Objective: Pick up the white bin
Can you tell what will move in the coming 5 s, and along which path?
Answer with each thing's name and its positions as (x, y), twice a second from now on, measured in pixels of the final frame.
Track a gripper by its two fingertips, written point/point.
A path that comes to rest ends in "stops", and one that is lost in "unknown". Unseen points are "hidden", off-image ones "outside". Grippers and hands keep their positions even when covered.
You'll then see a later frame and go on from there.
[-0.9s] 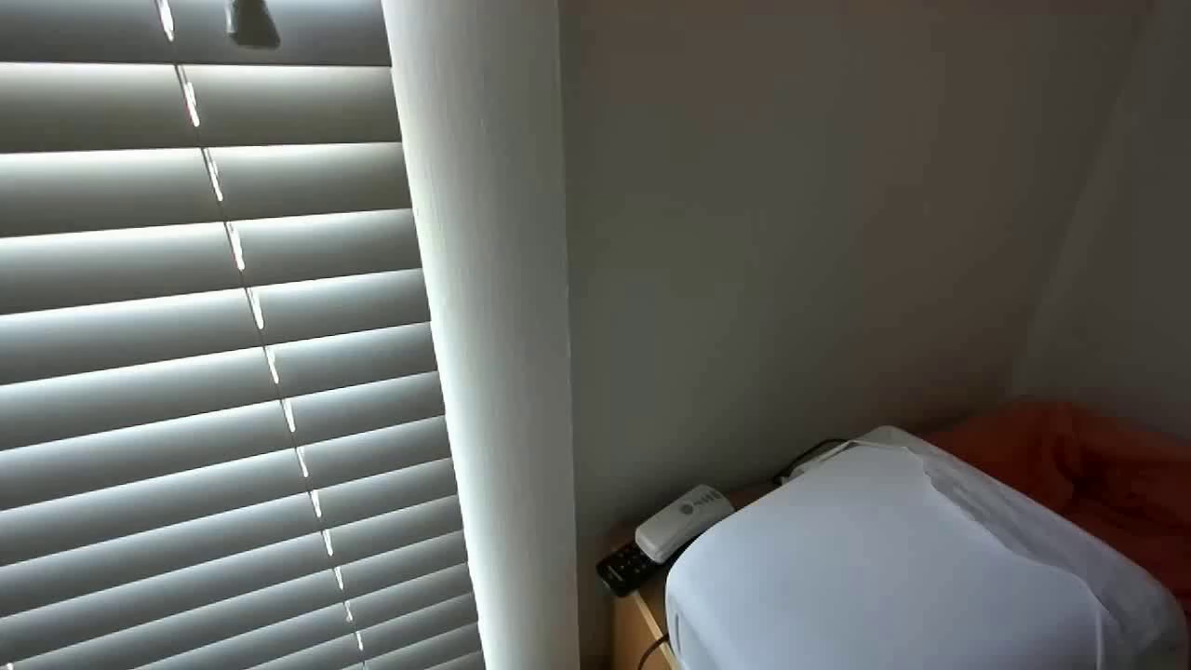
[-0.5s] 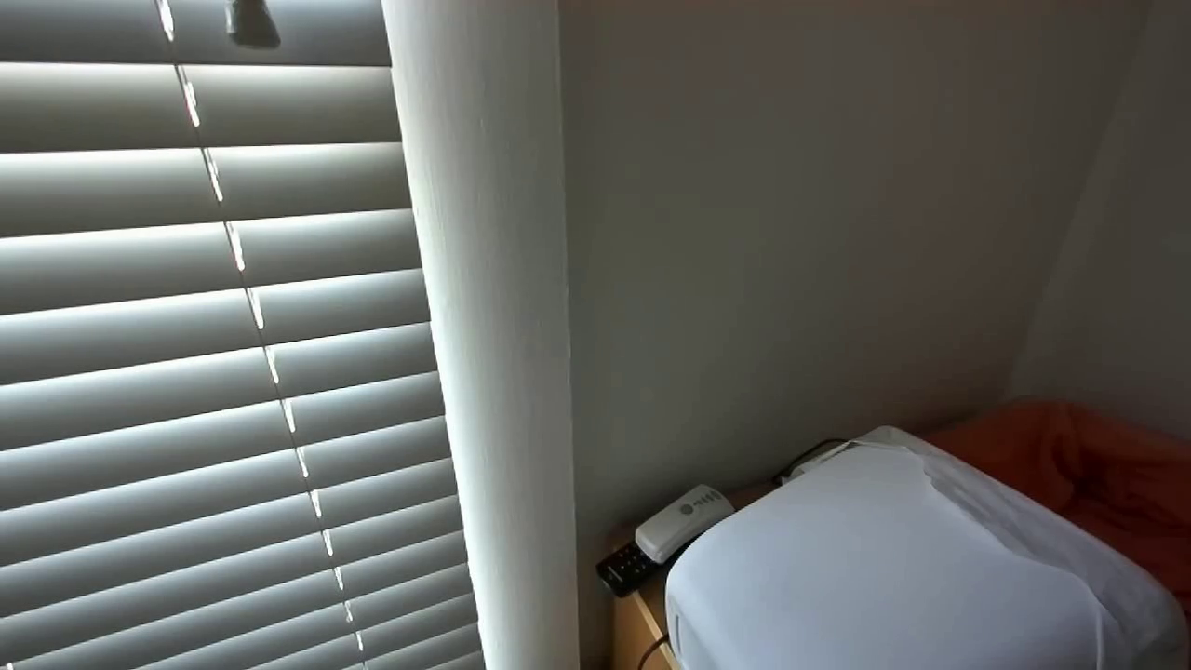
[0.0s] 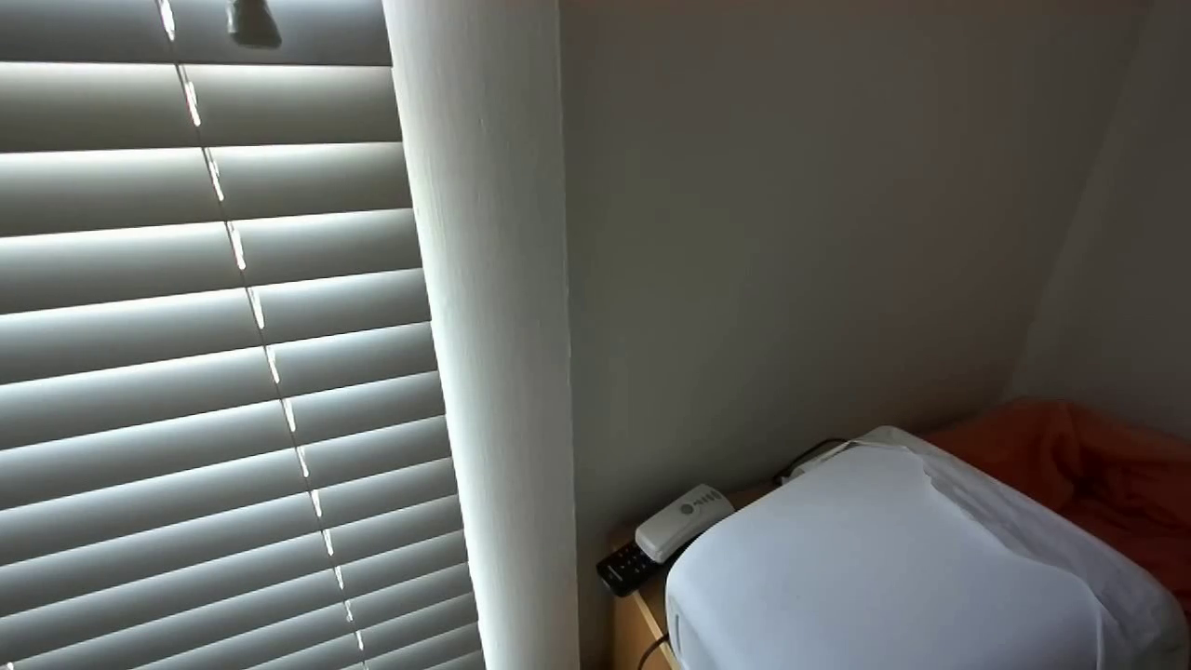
white bin with plastic liner: (919, 592) (919, 592) (919, 592) (919, 592) (919, 592) (919, 592) (916, 587) (946, 572) (980, 557) (1005, 548) (1034, 541)
gripper: outside (1173, 500)/(1171, 477) (1078, 512)/(1097, 470) (1048, 527)/(1057, 479) (1007, 555)/(1012, 503) (981, 550)/(980, 526) (973, 523)/(972, 518) (978, 481)/(976, 476) (1019, 453)/(1014, 449) (1038, 443)/(1032, 440) (1064, 433)/(1057, 432)

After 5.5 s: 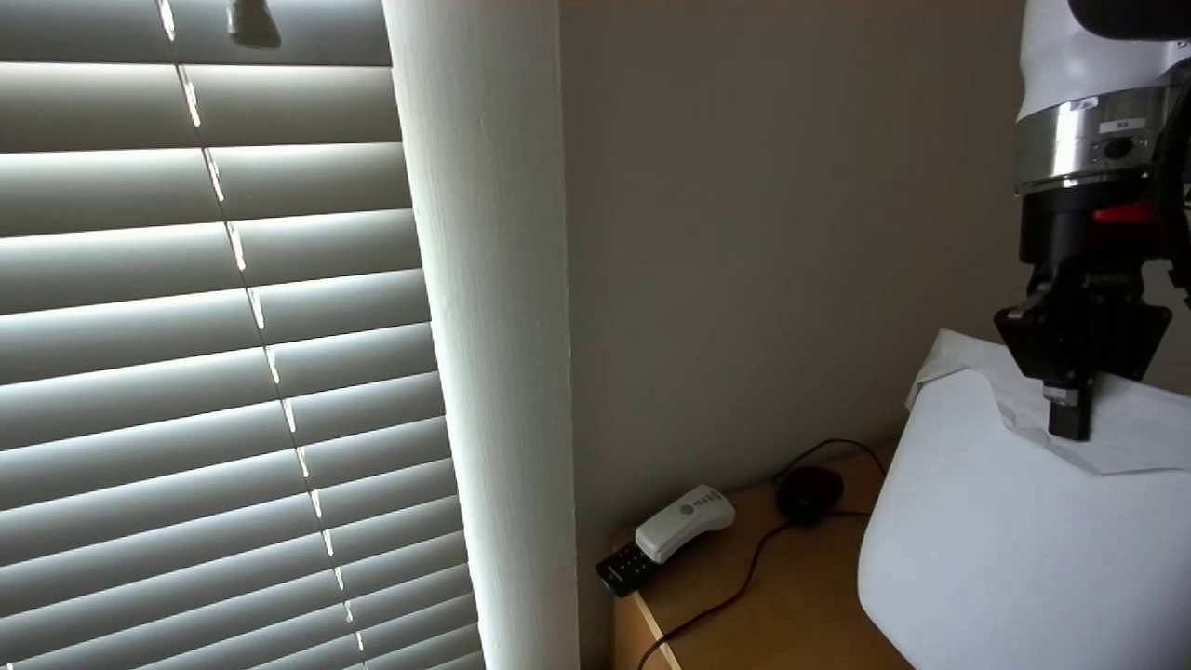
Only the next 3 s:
white bin with plastic liner: (1061, 534) (1072, 538) stops
gripper: (1077, 437)/(1070, 438) (1092, 473)/(1084, 475) (1115, 488)/(1080, 499) (1126, 453)/(1042, 480) (1161, 352)/(1078, 377) outside outside

